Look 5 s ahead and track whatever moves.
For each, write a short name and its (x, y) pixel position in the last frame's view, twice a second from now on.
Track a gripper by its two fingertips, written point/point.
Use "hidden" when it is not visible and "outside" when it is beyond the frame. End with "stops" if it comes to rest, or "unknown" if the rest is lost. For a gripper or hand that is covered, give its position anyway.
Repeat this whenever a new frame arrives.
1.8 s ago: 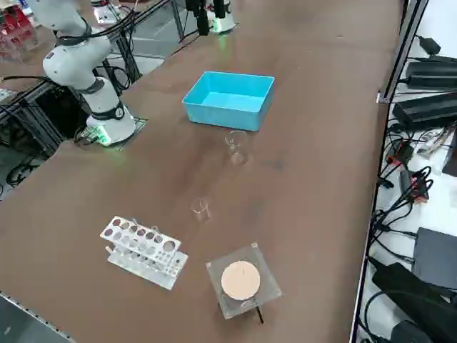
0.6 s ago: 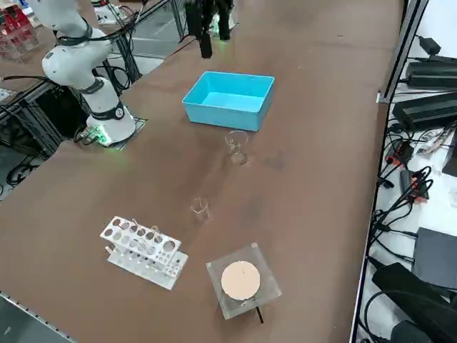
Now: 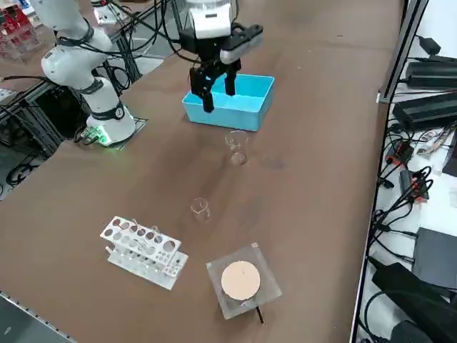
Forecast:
gripper: (208, 110)/(230, 94) (203, 131)/(225, 118) (201, 139)/(225, 131) (197, 150)/(224, 149) (186, 165)/(216, 172) (168, 172)/(200, 184) (156, 177)/(186, 188) (145, 197)/(172, 207) (134, 206)/(160, 217) (132, 212)/(155, 221) (131, 219)/(152, 228)

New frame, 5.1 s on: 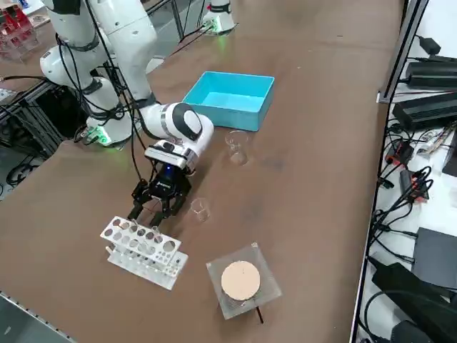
clear glass rod: (141, 237) (141, 237) (141, 237) (141, 237) (140, 237) (139, 238) (137, 237) (136, 229) (139, 207) (141, 186) (170, 173)
gripper: (131, 221)/(151, 230) (128, 224)/(147, 233) (128, 227)/(142, 233) (129, 229)/(137, 233) (130, 229)/(136, 232) (131, 230)/(132, 230) (130, 229)/(131, 229) (125, 224)/(127, 225) (114, 211)/(115, 211) (121, 184)/(123, 185) (165, 159)/(167, 160)

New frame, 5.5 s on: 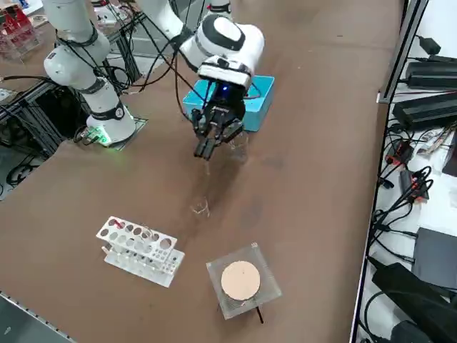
clear glass rod: (206, 164) (228, 138) (244, 119) (240, 124) (236, 133) (234, 141) (234, 145) (235, 147) stops
gripper: (200, 158)/(202, 158) (233, 125)/(235, 126) (243, 109)/(245, 110) (237, 114)/(238, 115) (231, 123)/(232, 124) (228, 133)/(230, 134) (229, 134)/(231, 136) (227, 138)/(232, 141) (226, 125)/(246, 136) (217, 105)/(238, 121) (198, 98)/(219, 118)

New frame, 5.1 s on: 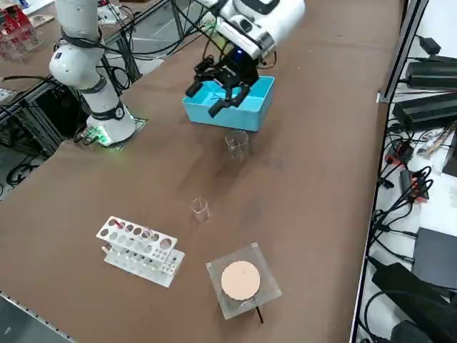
gripper: (188, 96)/(211, 116) (147, 112)/(173, 130) (125, 143)/(153, 159) (112, 173)/(140, 186) (112, 195)/(138, 205) (112, 210)/(138, 219) (113, 214)/(139, 223) (111, 218)/(135, 227) (108, 221)/(130, 230) (106, 224)/(127, 232) (105, 226)/(124, 234)

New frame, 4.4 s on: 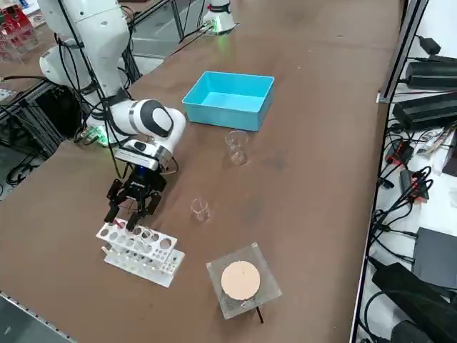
small red spatula: (122, 229) (122, 229) (122, 229) (122, 229) (122, 230) (122, 231) (122, 230) (121, 228) (119, 225) (117, 217) (115, 208)
gripper: (107, 223)/(128, 231) (105, 226)/(124, 233) (106, 229)/(120, 234) (109, 231)/(116, 234) (112, 232)/(115, 233) (113, 232)/(114, 233) (114, 232)/(114, 232) (113, 230)/(113, 230) (111, 227)/(111, 227) (105, 221)/(106, 221) (101, 211)/(102, 211)

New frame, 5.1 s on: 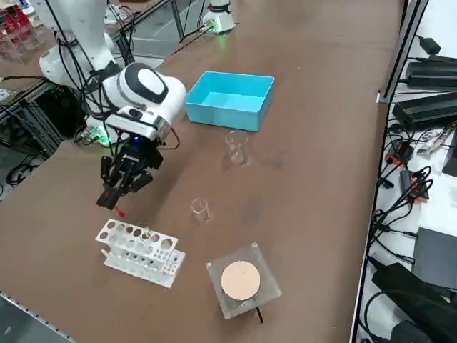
small red spatula: (114, 206) (154, 171) (179, 168) (198, 177) (206, 183) (201, 188) (197, 193) (194, 196) (193, 199) (197, 205) (200, 210)
gripper: (104, 206)/(105, 207) (145, 170)/(146, 170) (186, 153)/(187, 153) (204, 176)/(204, 176) (198, 184)/(198, 184) (192, 192)/(193, 192) (190, 194)/(190, 194) (186, 197)/(186, 197) (185, 199)/(186, 199) (180, 195)/(193, 202) (179, 184)/(206, 198)

